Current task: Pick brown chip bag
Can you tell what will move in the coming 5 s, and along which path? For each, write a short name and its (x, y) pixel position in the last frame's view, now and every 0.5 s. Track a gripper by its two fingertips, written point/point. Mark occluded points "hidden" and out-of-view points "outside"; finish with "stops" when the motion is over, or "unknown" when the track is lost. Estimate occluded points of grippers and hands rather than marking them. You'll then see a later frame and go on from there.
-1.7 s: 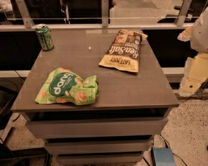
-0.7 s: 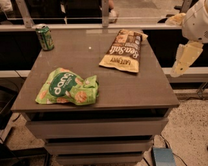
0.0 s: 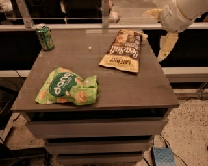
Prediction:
brown chip bag: (124, 51) (124, 51) (124, 51) (124, 51) (124, 51) (124, 51) (124, 51) (124, 50) (123, 49) (122, 48) (121, 47)
robot gripper: (144, 14)/(159, 60) (143, 14)/(159, 60) (137, 19)/(159, 60) (128, 30)/(158, 62) (118, 36)/(151, 63) (113, 41)/(143, 63) (116, 46)/(141, 62) (118, 49)/(136, 60) (119, 49)/(134, 59) (119, 48)/(131, 58) (118, 47)/(129, 56)

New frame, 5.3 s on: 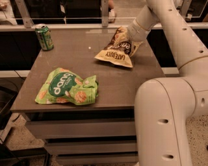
robot gripper: (118, 47)/(129, 56) (118, 47)/(129, 56) (118, 47)/(129, 56) (118, 47)/(129, 56) (118, 47)/(129, 56) (112, 42)/(131, 58) (107, 35)/(136, 60) (107, 35)/(137, 60) (108, 35)/(137, 60) (108, 35)/(137, 60) (110, 38)/(135, 59)

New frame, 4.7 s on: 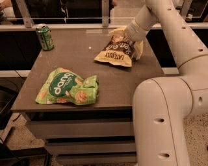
robot gripper: (108, 35)/(137, 60) (110, 39)/(134, 58) (113, 43)/(131, 57) (119, 44)/(134, 54) (135, 36)/(154, 45) (152, 30)/(167, 36) (145, 28)/(156, 38) (131, 23)/(147, 43) (121, 22)/(142, 49) (111, 20)/(136, 55) (110, 26)/(131, 55)

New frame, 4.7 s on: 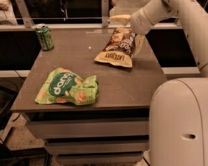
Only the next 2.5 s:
brown chip bag: (120, 47) (118, 46) (117, 44) (118, 42) (122, 37) (126, 33)
robot gripper: (108, 20)/(134, 57) (112, 29)/(129, 54) (115, 39)/(124, 51) (118, 43)/(122, 47) (123, 34)/(127, 39) (127, 26)/(132, 30)

